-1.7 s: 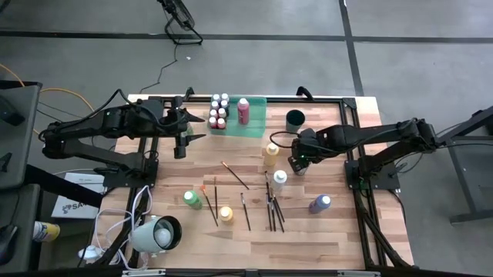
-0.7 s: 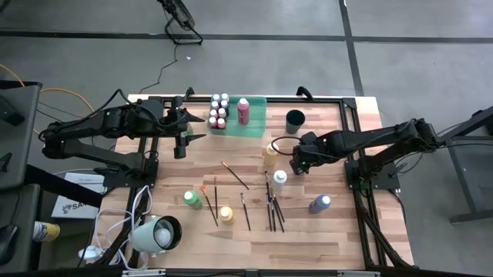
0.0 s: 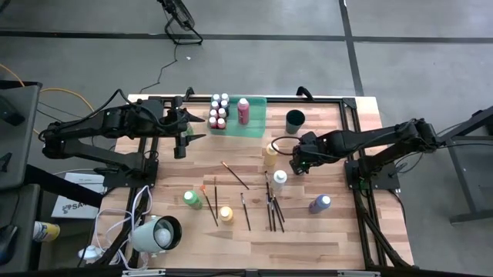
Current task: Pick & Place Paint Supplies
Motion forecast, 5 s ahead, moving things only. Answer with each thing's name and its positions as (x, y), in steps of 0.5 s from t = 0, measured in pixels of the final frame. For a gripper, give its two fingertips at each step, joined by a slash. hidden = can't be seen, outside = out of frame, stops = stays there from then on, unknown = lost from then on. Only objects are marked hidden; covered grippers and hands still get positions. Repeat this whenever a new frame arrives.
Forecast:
gray paint bottle: (302, 165) (300, 165) (295, 150) (282, 121) (267, 106) (259, 101) stops
robot's right gripper: (301, 161)/(310, 157) (303, 160)/(308, 157) (299, 146)/(304, 143) (288, 114)/(292, 110) (265, 101)/(267, 96) (261, 98)/(263, 93) (260, 92)/(264, 88) (259, 95)/(262, 92) stops

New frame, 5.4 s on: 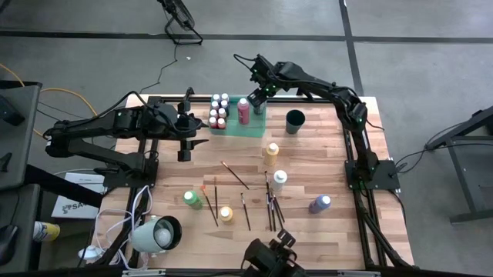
yellow paint bottle: (271, 155) (271, 155) (271, 155) (271, 155) (271, 155) (271, 155) (271, 155) (271, 155) (271, 155) (271, 153) (266, 126)
robot's right gripper: (260, 97)/(265, 92) (259, 96)/(268, 90) (276, 122)/(284, 116) (270, 141)/(279, 134) (269, 150)/(278, 142) (270, 147)/(279, 140) (269, 149)/(278, 142) (269, 152)/(278, 145) (271, 151)/(277, 147) (273, 150)/(277, 146) (270, 122)/(275, 118)

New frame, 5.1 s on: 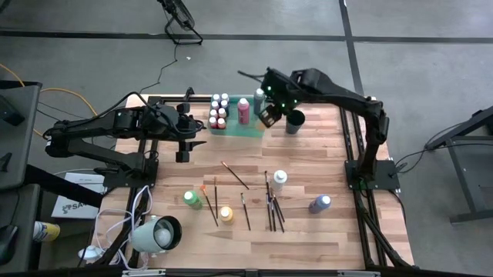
yellow paint bottle: (265, 120) (257, 111) (258, 116) (258, 113) (258, 112) stops
robot's right gripper: (271, 116)/(275, 113) (264, 106)/(268, 104) (261, 112)/(265, 109) (262, 109)/(266, 105) (260, 108)/(263, 104) (263, 109)/(266, 104) (266, 109)/(269, 105) (261, 105)/(264, 100) (260, 104)/(265, 97) (267, 103)/(274, 95) (287, 120)/(293, 111)

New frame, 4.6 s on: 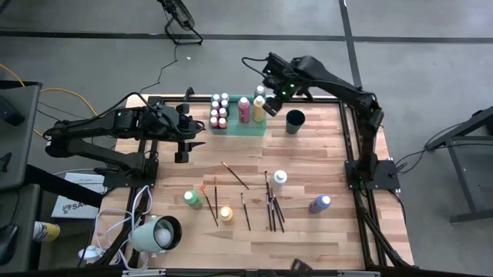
blue paint bottle: (320, 204) (320, 204) (320, 204) (320, 204) (320, 204) (320, 204) (319, 204) (318, 204) (317, 204) (318, 195) (311, 163)
robot's right gripper: (271, 108)/(278, 101) (290, 126)/(295, 117) (318, 172)/(326, 165) (327, 190)/(336, 185) (330, 210)/(336, 202) (327, 207)/(333, 199) (322, 201)/(329, 193) (319, 203)/(326, 195) (318, 200)/(322, 196) (318, 195)/(323, 190) (316, 154)/(321, 149)

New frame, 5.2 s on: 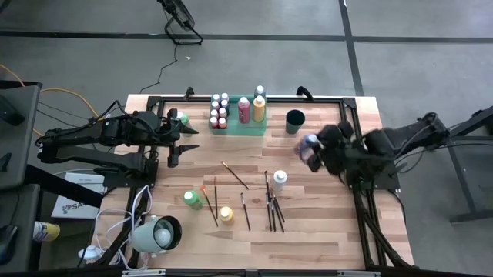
blue paint bottle: (306, 145) (272, 128) (259, 119) stops
robot's right gripper: (307, 139)/(311, 135) (267, 118)/(271, 113) (257, 112)/(261, 108) (258, 111)/(261, 107) (257, 114)/(261, 110) (257, 115)/(261, 110) (260, 114)/(267, 107) (285, 143)/(291, 134) (289, 172)/(294, 165) (281, 182)/(285, 171) (276, 178)/(281, 169)

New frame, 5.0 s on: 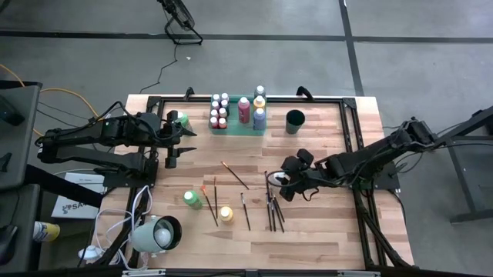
white paint bottle: (278, 181) (277, 181) (270, 162) (260, 136) (241, 119) (235, 119) (234, 122) (234, 121) (234, 113) stops
robot's right gripper: (276, 178)/(281, 169) (276, 177)/(279, 172) (272, 165)/(275, 160) (261, 129)/(263, 124) (244, 110)/(247, 106) (238, 110)/(243, 107) (240, 109)/(245, 106) (242, 106)/(247, 104) (244, 101)/(249, 100) (242, 107)/(247, 105) (243, 108)/(249, 107)

